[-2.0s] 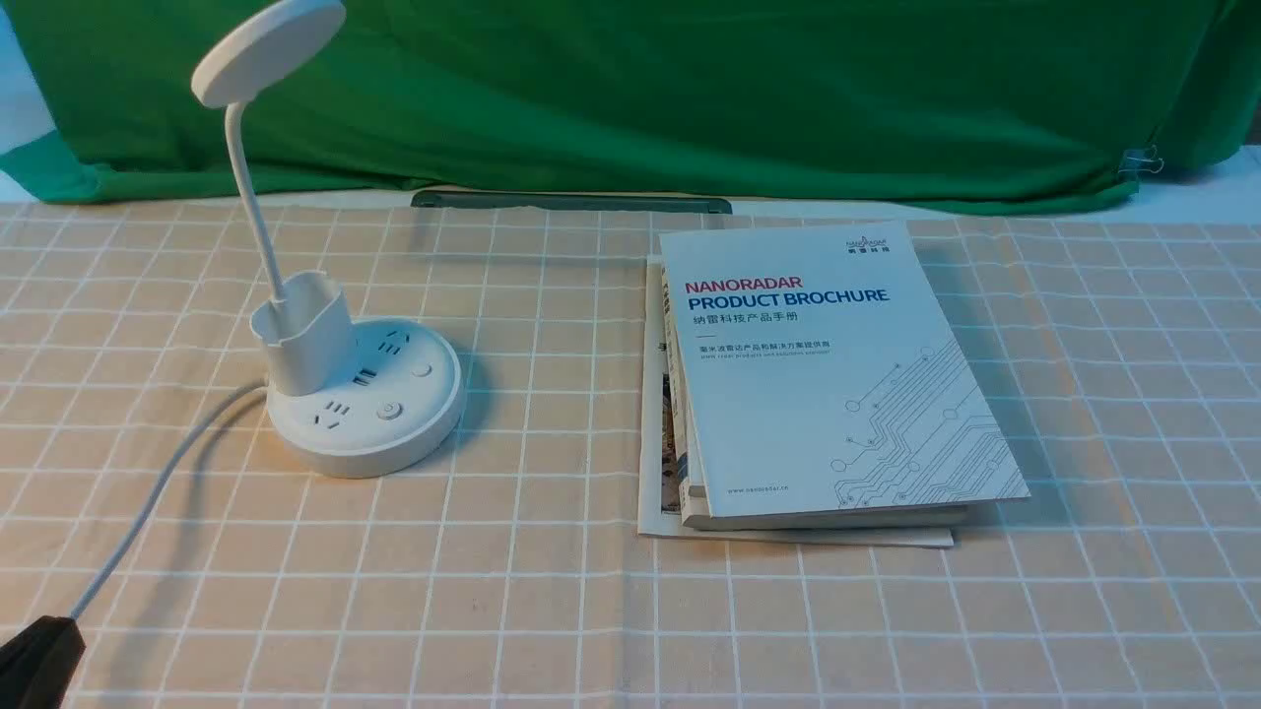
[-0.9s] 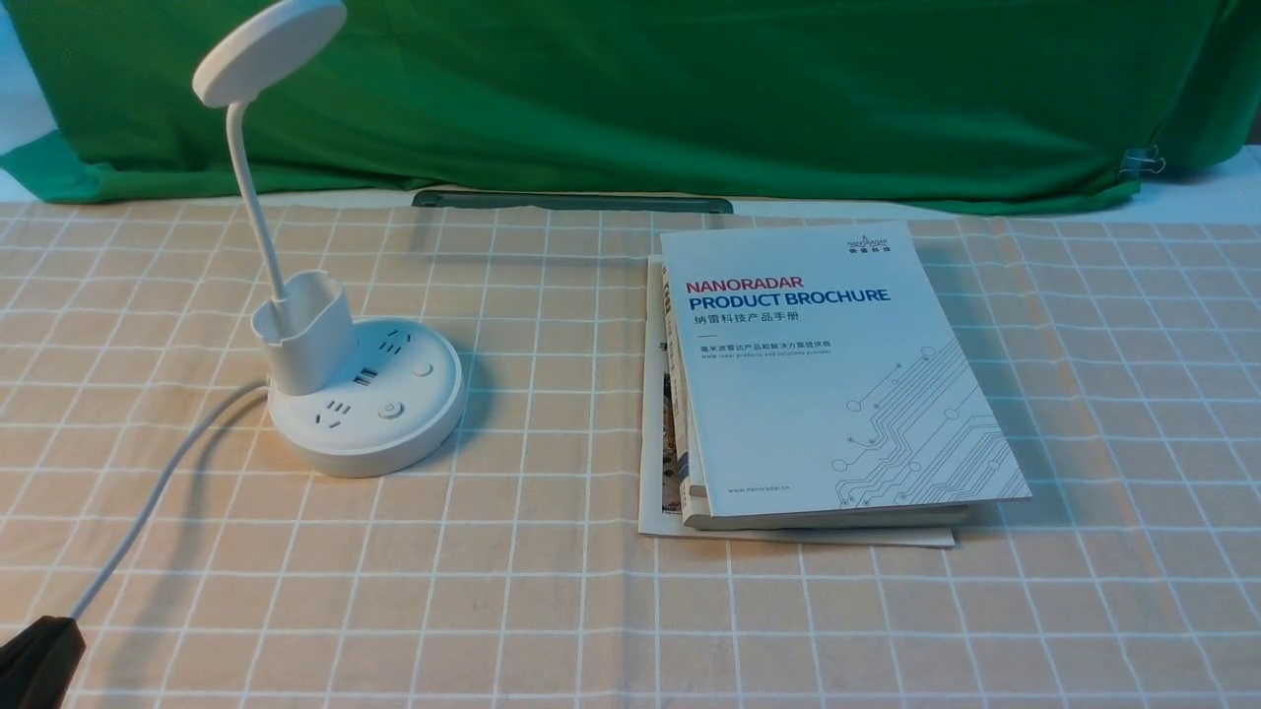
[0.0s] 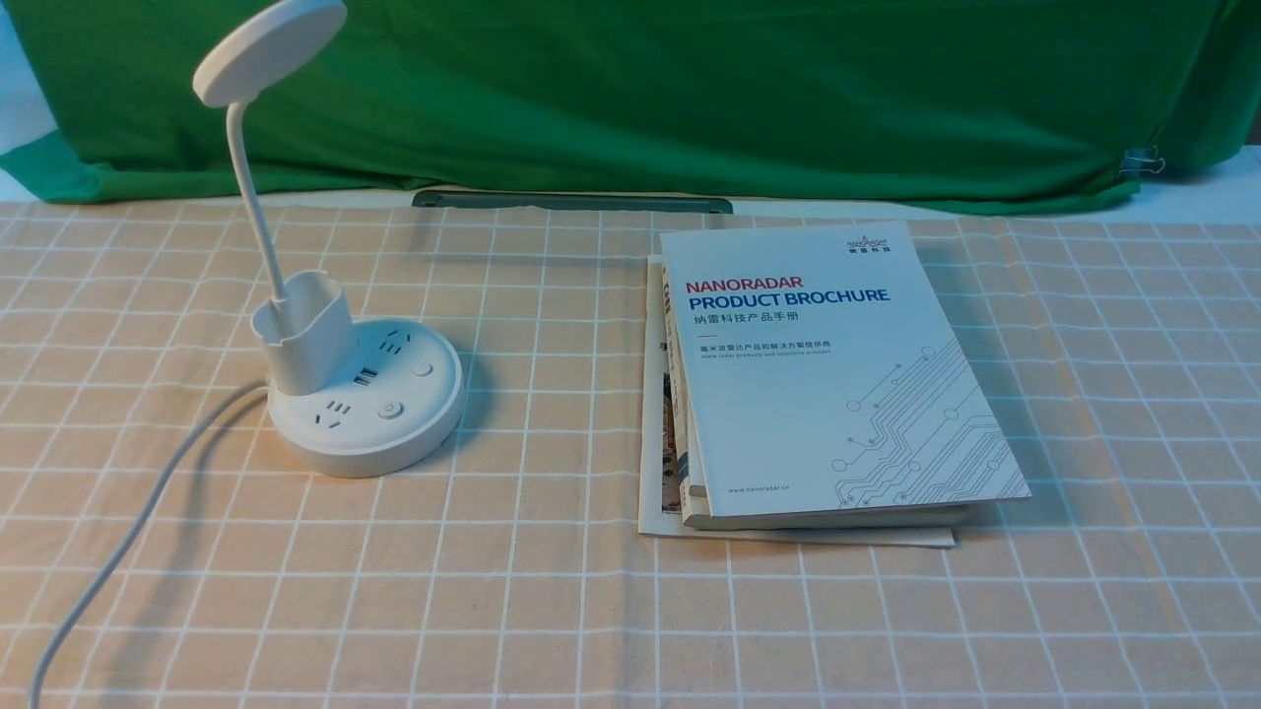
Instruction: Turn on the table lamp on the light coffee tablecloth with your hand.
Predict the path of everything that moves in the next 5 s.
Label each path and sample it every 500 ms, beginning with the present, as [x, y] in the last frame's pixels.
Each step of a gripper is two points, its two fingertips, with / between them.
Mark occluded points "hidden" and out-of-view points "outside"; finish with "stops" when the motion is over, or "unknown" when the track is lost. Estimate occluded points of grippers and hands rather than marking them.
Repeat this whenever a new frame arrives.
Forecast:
robot's left gripper: outside outside [94, 519]/[99, 518] [192, 554]/[197, 552] [192, 546]/[197, 545] [192, 545]/[197, 544] [194, 547]/[199, 546] [232, 546]/[237, 544] [386, 487]/[386, 487] [455, 316]/[455, 316] [465, 340]/[465, 340]

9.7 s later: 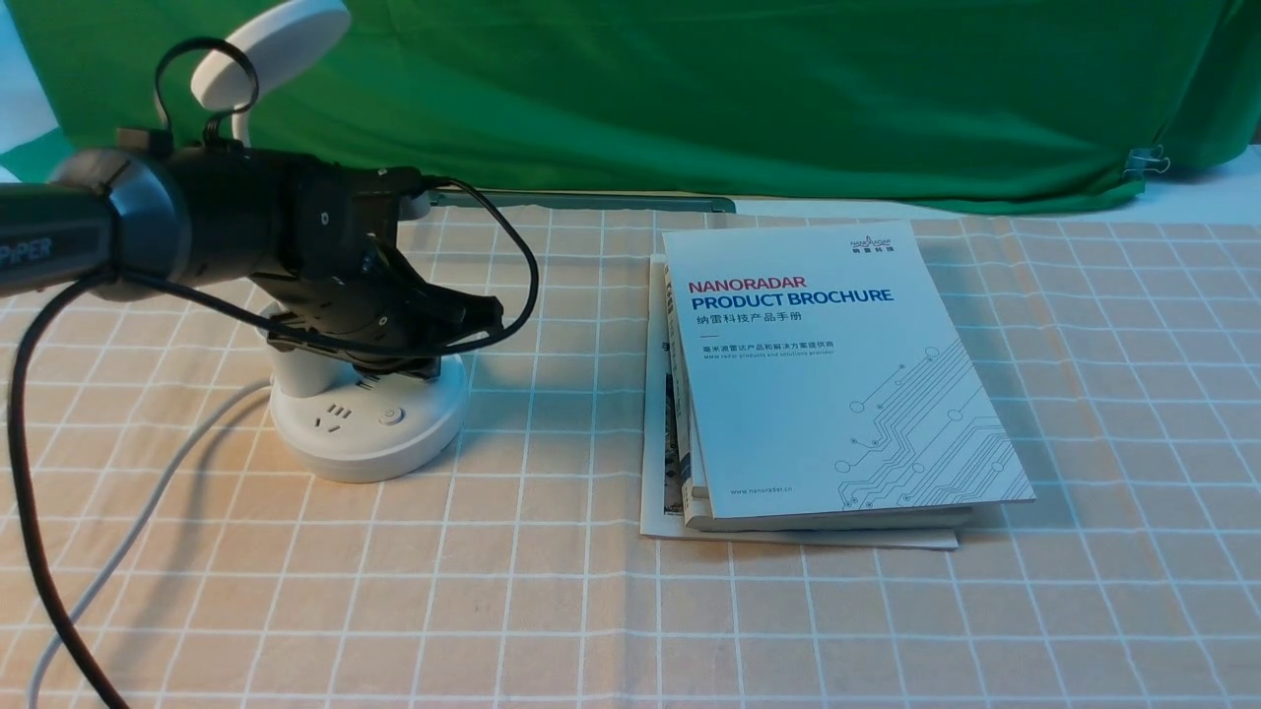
robot's left gripper: [460, 355]/[461, 355] [464, 354]/[465, 354] [499, 375]/[500, 375] [320, 267]/[321, 267] [146, 324]/[148, 325] outside [61, 648]/[62, 648] stops

